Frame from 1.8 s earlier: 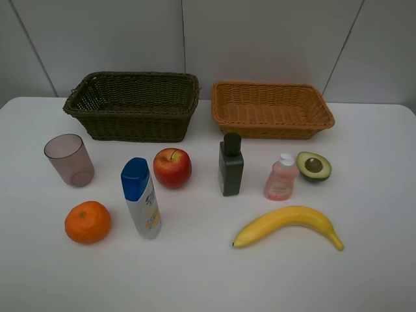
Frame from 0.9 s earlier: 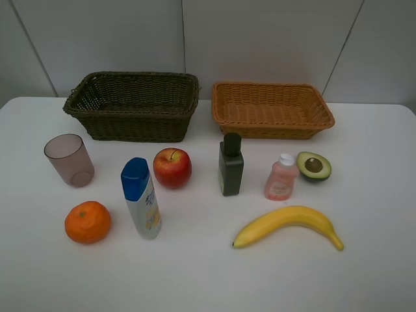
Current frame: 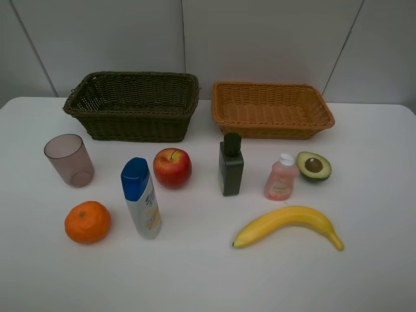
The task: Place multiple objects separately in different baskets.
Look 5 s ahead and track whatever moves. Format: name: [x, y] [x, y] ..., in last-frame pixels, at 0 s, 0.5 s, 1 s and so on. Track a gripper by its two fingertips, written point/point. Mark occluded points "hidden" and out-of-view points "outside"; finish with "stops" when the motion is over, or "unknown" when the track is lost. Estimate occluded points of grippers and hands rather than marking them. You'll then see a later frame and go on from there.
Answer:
yellow banana: [288, 224] [288, 224] [288, 224] [288, 224] [288, 224] [288, 224] [288, 224] [288, 224] [288, 223] [286, 217] [285, 213]
black robot gripper: outside outside outside [383, 207]/[375, 196] [360, 215]/[353, 206] [337, 223]/[330, 215] [324, 227]/[318, 219] [311, 235]/[315, 220] [308, 238]/[316, 219] [313, 237]/[318, 216] [317, 236]/[319, 214]

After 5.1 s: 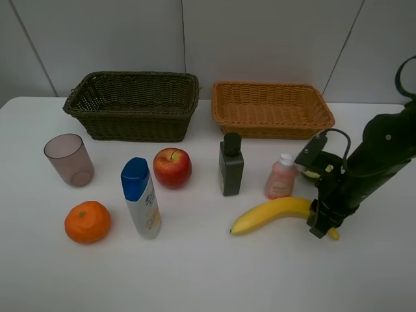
yellow banana: [285, 213] [286, 216] [293, 209] [300, 182] [297, 123] [284, 74] [271, 68] [272, 82] [275, 90] [275, 93] [273, 101]
black robot gripper: [317, 236]/[319, 214] [318, 239]/[321, 218] [332, 233]/[325, 215] [346, 210]/[331, 192] [345, 146]/[328, 136] [321, 94]/[312, 86] [298, 84]/[294, 75] [296, 97]/[292, 88] [297, 105]/[293, 95] [296, 108]/[293, 99] [295, 111]/[292, 99]

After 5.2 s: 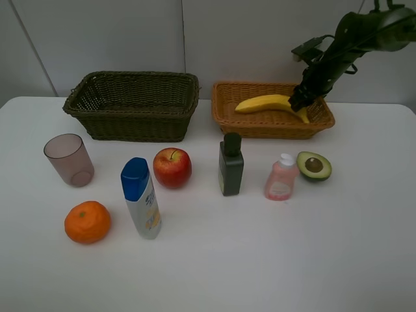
black robot gripper: [295, 111]/[292, 98] [292, 113]/[292, 97] [295, 109]/[295, 95] [302, 100]/[300, 91] [310, 110]/[306, 103] [314, 134]/[310, 126] [317, 157]/[313, 149] [317, 172]/[312, 162] [311, 180]/[309, 163] stops

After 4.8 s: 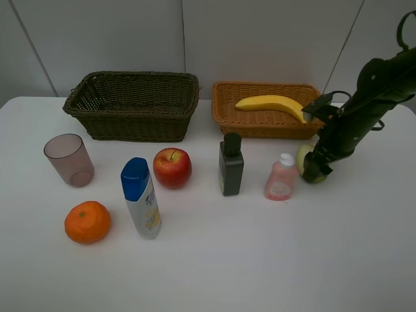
avocado half: [312, 164] [312, 163] [317, 164] [329, 150] [334, 104] [317, 78] [289, 89] [285, 95] [280, 101] [274, 107] [274, 107]
black robot gripper: [308, 181]/[309, 162] [311, 181]/[310, 162] [319, 183]/[316, 164] [332, 170]/[330, 151] [336, 124]/[335, 106] [317, 97]/[317, 80] [289, 105]/[287, 90] [284, 111]/[282, 96] [280, 115]/[280, 98] [277, 118]/[279, 98] [280, 116]/[282, 96]

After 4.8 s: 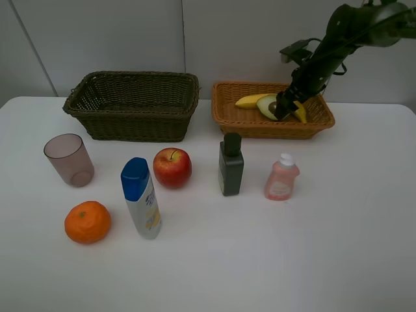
black robot gripper: [278, 119]/[280, 98] [285, 110]/[286, 92] [292, 101]/[292, 87] [305, 110]/[301, 101] [307, 141]/[301, 135] [298, 167]/[292, 159] [291, 183]/[290, 168] [284, 190]/[286, 172] [280, 196]/[283, 174] [283, 193]/[285, 174] [285, 192]/[286, 174]

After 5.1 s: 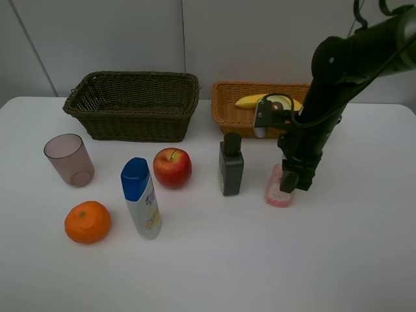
pink bottle with white cap: [282, 183] [279, 146] [276, 109] [265, 77] [225, 61] [185, 46] [174, 65] [172, 77] [172, 80] [161, 104] [154, 112]
black robot gripper: [285, 192]/[286, 174] [282, 155]/[283, 137] [278, 119]/[281, 99] [267, 87]/[271, 67] [226, 71]/[229, 54] [187, 56]/[189, 43] [175, 74]/[178, 63] [174, 86]/[177, 75] [173, 88]/[176, 78] [166, 93]/[174, 81] [164, 94]/[174, 81]

